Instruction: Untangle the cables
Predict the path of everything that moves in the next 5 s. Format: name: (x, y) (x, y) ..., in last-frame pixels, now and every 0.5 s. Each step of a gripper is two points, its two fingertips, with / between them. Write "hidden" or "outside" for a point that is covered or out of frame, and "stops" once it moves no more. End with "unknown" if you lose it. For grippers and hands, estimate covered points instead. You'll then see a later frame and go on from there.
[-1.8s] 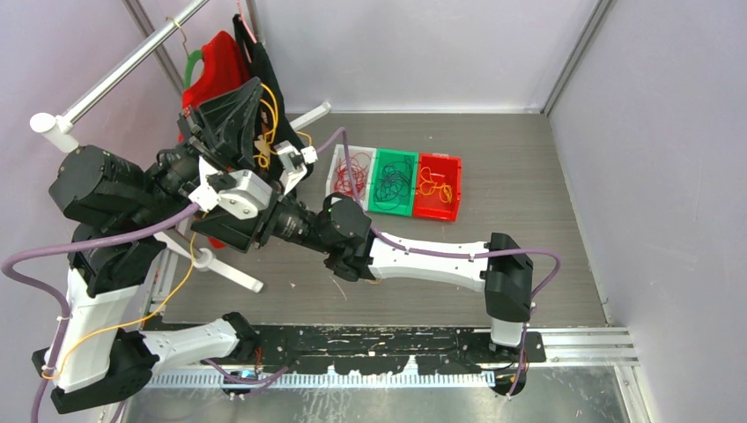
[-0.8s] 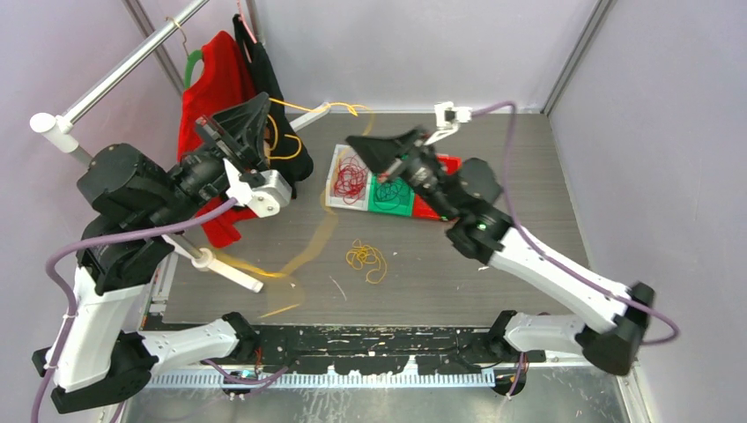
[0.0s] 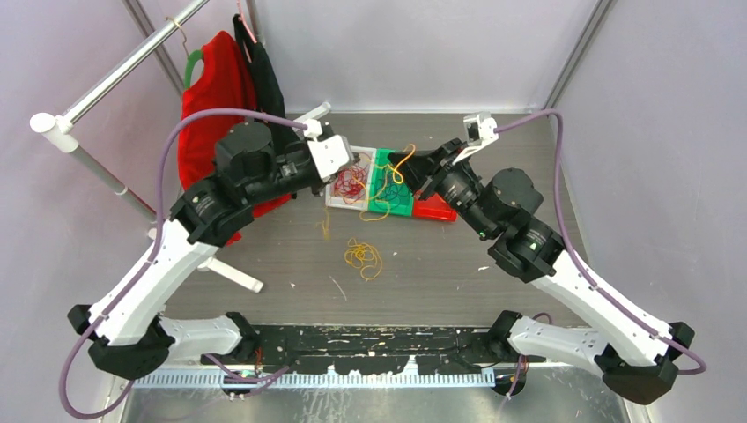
long yellow cable: (369, 190) (417, 193) (429, 164) (435, 147) (443, 156) (507, 152) (478, 134) (446, 119) (441, 156) (440, 172) (440, 178)
robot's left gripper: (360, 156)/(360, 158) (394, 174)/(397, 190) (374, 180)/(376, 213) (335, 228)/(337, 257) (353, 242)/(351, 261) (374, 248)/(372, 261) (348, 259)/(341, 279) (327, 217)/(325, 258) (300, 174)/(312, 218) (285, 172)/(302, 215) (282, 165)/(302, 207)
robot's right gripper: (391, 152)/(391, 152) (409, 132)/(409, 132) (443, 91)/(444, 91) (466, 53)/(467, 53) (475, 100)/(475, 100) (540, 73)/(541, 74) (498, 33)/(499, 33) (476, 39)/(476, 39) (475, 99)/(476, 99) (477, 131)/(478, 131) (463, 153)/(463, 153)

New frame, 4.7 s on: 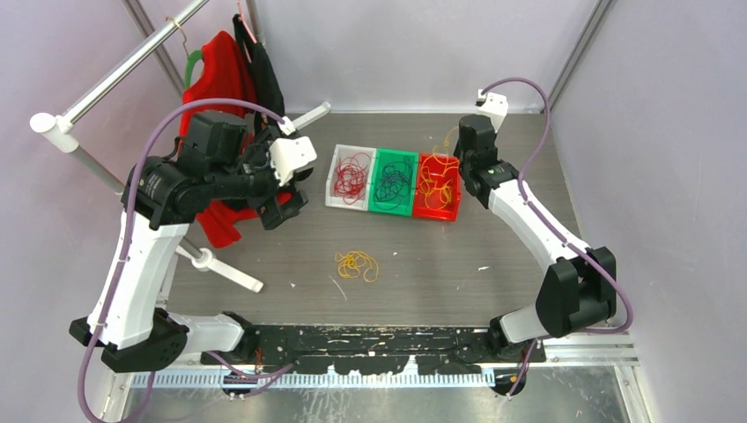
long yellow cable: (440, 175) (439, 181) (438, 187) (437, 189) (437, 191) (437, 190) (437, 186) stops
robot's right gripper: (471, 140)/(471, 140) (456, 172)/(457, 172) (443, 186)/(443, 186) (437, 158)/(454, 163) (432, 173)/(433, 173) (428, 179)/(438, 182) (459, 147)/(474, 160) (462, 163)/(471, 179) (464, 163)/(464, 165) (472, 157)/(472, 158) (455, 156)/(455, 157)

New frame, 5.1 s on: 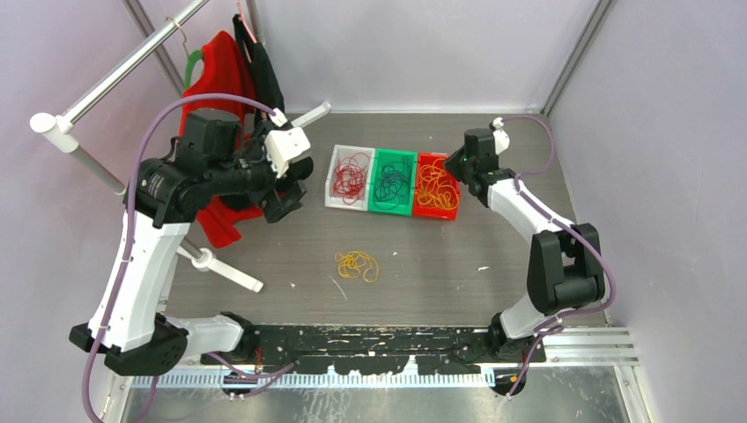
coiled yellow cable: (357, 266) (357, 266) (357, 266) (357, 266) (361, 266) (369, 265) (369, 264) (368, 265) (377, 244) (404, 202) (426, 193)
robot's left gripper: (282, 163)/(303, 203) (283, 168)/(303, 207) (285, 199)/(302, 232) (273, 199)/(293, 227) (267, 201)/(288, 229) stops
robot's right gripper: (447, 163)/(447, 163) (437, 180)/(438, 180) (421, 151)/(441, 160) (349, 248)/(376, 237) (373, 264)/(373, 264) (399, 204)/(400, 203) (372, 239)/(399, 230) (365, 262)/(381, 255) (378, 237)/(378, 237) (421, 173)/(421, 173) (442, 155)/(442, 155)

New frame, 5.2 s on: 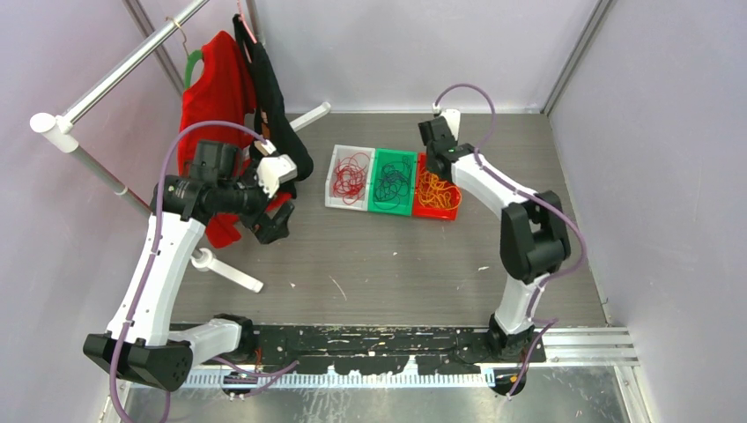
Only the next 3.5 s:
robot's left gripper: (267, 204)/(289, 232) (262, 204)/(286, 229) (258, 196)/(285, 217) (267, 209)/(295, 220) (265, 218)/(294, 226) (259, 200)/(288, 205) (253, 205)/(283, 207) (252, 205)/(283, 207)
robot's right gripper: (440, 165)/(441, 165) (428, 184)/(438, 184) (436, 142)/(469, 149) (524, 208)/(555, 231) (525, 217)/(550, 241) (488, 206)/(518, 219) stops

